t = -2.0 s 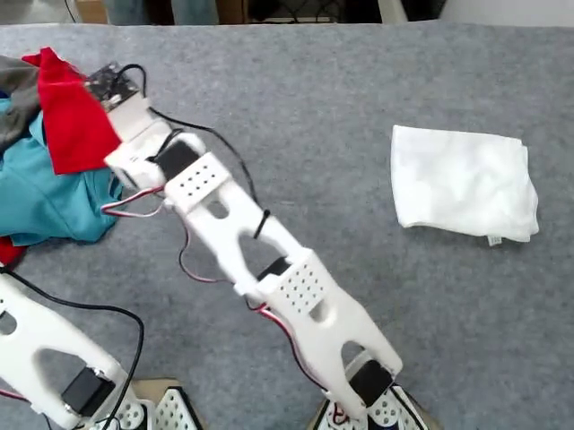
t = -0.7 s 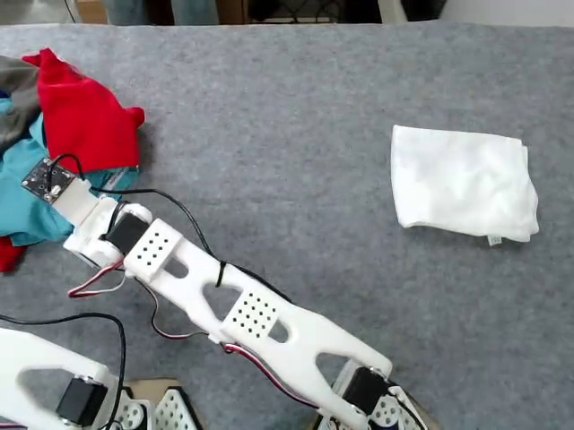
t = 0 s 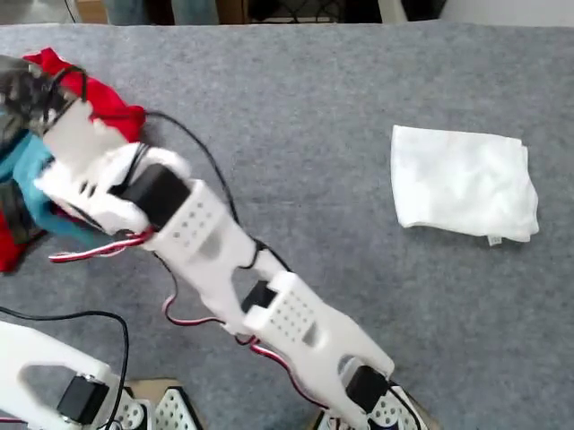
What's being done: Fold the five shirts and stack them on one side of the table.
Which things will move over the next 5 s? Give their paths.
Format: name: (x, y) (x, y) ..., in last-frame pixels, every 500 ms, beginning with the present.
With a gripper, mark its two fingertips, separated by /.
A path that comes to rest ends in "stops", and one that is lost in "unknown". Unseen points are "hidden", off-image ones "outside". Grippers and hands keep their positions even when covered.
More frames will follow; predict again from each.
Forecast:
teal printed shirt: (65, 182) (65, 194) (65, 196) (65, 194) (78, 181) (141, 170) (193, 167) (218, 172) (224, 169) (226, 168) (230, 167)
dark grey shirt: (15, 143) (15, 143) (17, 145) (17, 145) (18, 146) (22, 149) stops
left gripper: outside outside outside outside outside outside outside outside outside (139, 154)/(153, 156) (191, 182)/(208, 186)
right gripper: (44, 159)/(53, 150) (20, 138)/(39, 116) (79, 212)/(99, 194) (75, 210)/(82, 203) (48, 152)/(56, 145) (102, 74)/(113, 67) (188, 53)/(198, 49) (292, 110)/(299, 109) (332, 134)/(340, 133) (342, 131)/(349, 130) (356, 129)/(363, 129)

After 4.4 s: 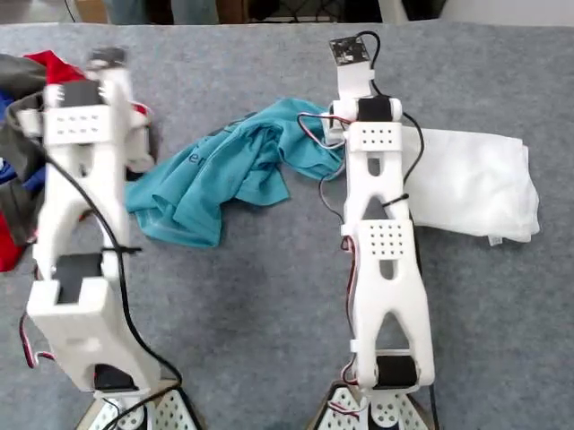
teal printed shirt: (225, 168) (229, 167) (233, 166) (235, 166) (235, 166) (235, 166) (235, 166) (235, 166) (235, 166) (235, 165) (238, 160)
left gripper: (128, 149)/(142, 150) (180, 176)/(197, 180) (232, 204)/(252, 210) (237, 204)/(261, 211) (212, 185)/(239, 193) (210, 192)/(236, 201) (208, 199)/(233, 210) (210, 202)/(229, 212) (208, 199)/(226, 209) (212, 197)/(223, 203) (208, 173)/(214, 175)
right gripper: (339, 131)/(346, 130) (353, 130)/(360, 130) (367, 129)/(374, 129) stops

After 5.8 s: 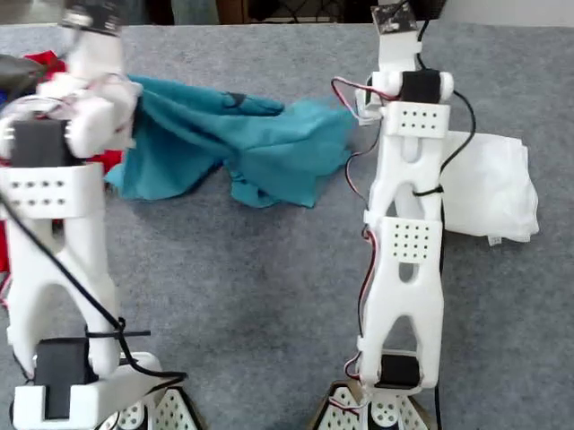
teal printed shirt: (228, 142) (207, 163) (208, 168) (208, 168) (208, 168) (208, 168) (208, 168) (211, 166) (254, 184) (296, 202) (305, 210)
left gripper: (117, 92)/(124, 93) (86, 122)/(93, 122) (87, 165)/(93, 165) (89, 176)/(95, 176) (88, 176)/(94, 176) (87, 176)/(93, 176) (87, 176)/(93, 176) (86, 173)/(92, 173) (47, 183)/(50, 181) (8, 193)/(8, 190) (0, 222)/(0, 217)
right gripper: (364, 109)/(383, 109) (359, 110)/(381, 104) (292, 188)/(312, 172) (254, 201)/(280, 189) (259, 200)/(283, 189) (264, 199)/(287, 189) (274, 193)/(281, 189) (296, 156)/(303, 153) (407, 85)/(421, 84) (518, 14)/(538, 14) (551, 0)/(571, 0)

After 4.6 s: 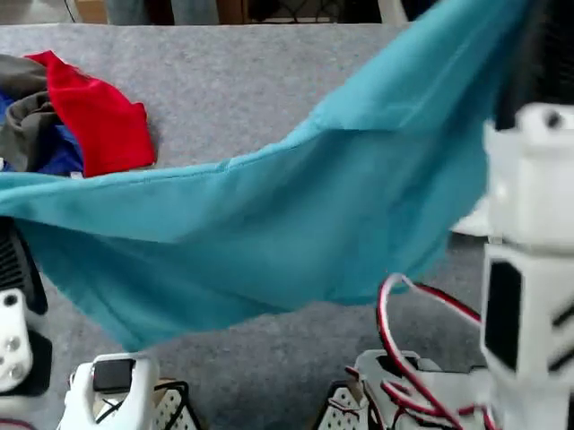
teal printed shirt: (305, 206) (305, 211) (297, 230) (286, 230) (271, 202) (257, 173) (254, 176) (259, 195) (258, 201) (257, 207) (257, 210)
left gripper: (0, 195)/(0, 192) (0, 228)/(0, 224) (0, 251)/(4, 247) (15, 240)/(22, 236) (53, 176)/(60, 175) (91, 113)/(98, 113) (117, 122)/(124, 123) (136, 180)/(142, 182) (142, 225)/(148, 228) (152, 260)/(159, 263) (146, 266)/(157, 273)
right gripper: (540, 0)/(561, 0) (554, 0)/(572, 0) (539, 18)/(560, 24) (502, 26)/(523, 32) (435, 16)/(450, 19) (367, 7)/(378, 5) (345, 43)/(353, 40) (347, 108)/(355, 104) (358, 173)/(365, 168) (378, 219)/(386, 213) (374, 236)/(385, 228)

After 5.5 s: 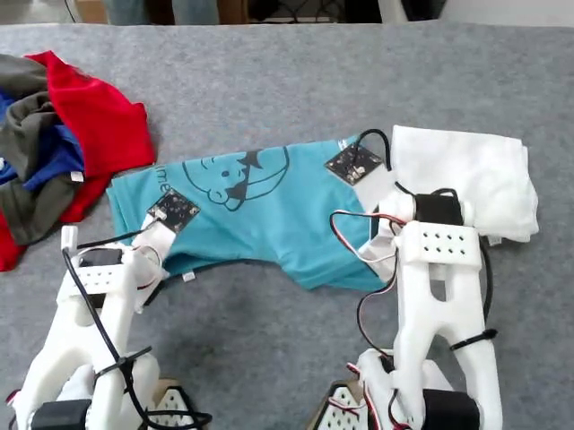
left gripper: (139, 271)/(154, 282) (128, 241)/(146, 252) (121, 205)/(139, 209) (122, 199)/(134, 201) (122, 200)/(131, 203) (134, 224)/(142, 226) (147, 259)/(155, 262) (135, 258)/(143, 262) (115, 241)/(123, 245) (114, 209)/(122, 213) (122, 176)/(131, 177)
right gripper: (370, 254)/(385, 242) (368, 229)/(387, 216) (330, 168)/(345, 159) (322, 146)/(332, 140) (338, 135)/(346, 130) (345, 152)/(353, 147) (355, 213)/(363, 209) (370, 233)/(377, 229) (380, 220)/(388, 216) (372, 175)/(379, 171) (346, 138)/(354, 134)

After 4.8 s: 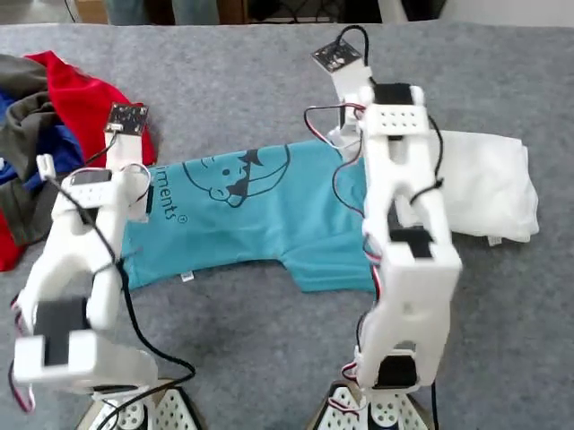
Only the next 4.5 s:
red shirt: (82, 141) (82, 141) (82, 141) (77, 139) (42, 137) (43, 136) (45, 135) (46, 134) stops
dark grey shirt: (24, 150) (24, 150) (24, 150) (24, 150) (6, 155) stops
dark blue shirt: (38, 154) (38, 154) (38, 154) (36, 154) hidden hidden hidden (7, 154) stops
left gripper: (126, 190)/(135, 192) (116, 155)/(125, 156) (106, 119)/(115, 120) (117, 127)/(126, 126) (49, 137)/(57, 134) (75, 155)/(83, 152) (100, 172)/(108, 170) (119, 187)/(127, 184) (115, 189)/(123, 185) (110, 190)/(118, 187)
right gripper: (344, 142)/(352, 138) (349, 131)/(357, 127) (354, 120)/(361, 116) (318, 124)/(326, 121) (323, 132)/(330, 130) (332, 131)/(339, 129) (341, 130)/(349, 129) (349, 130)/(356, 128) (350, 132)/(358, 130) (351, 135)/(359, 131)

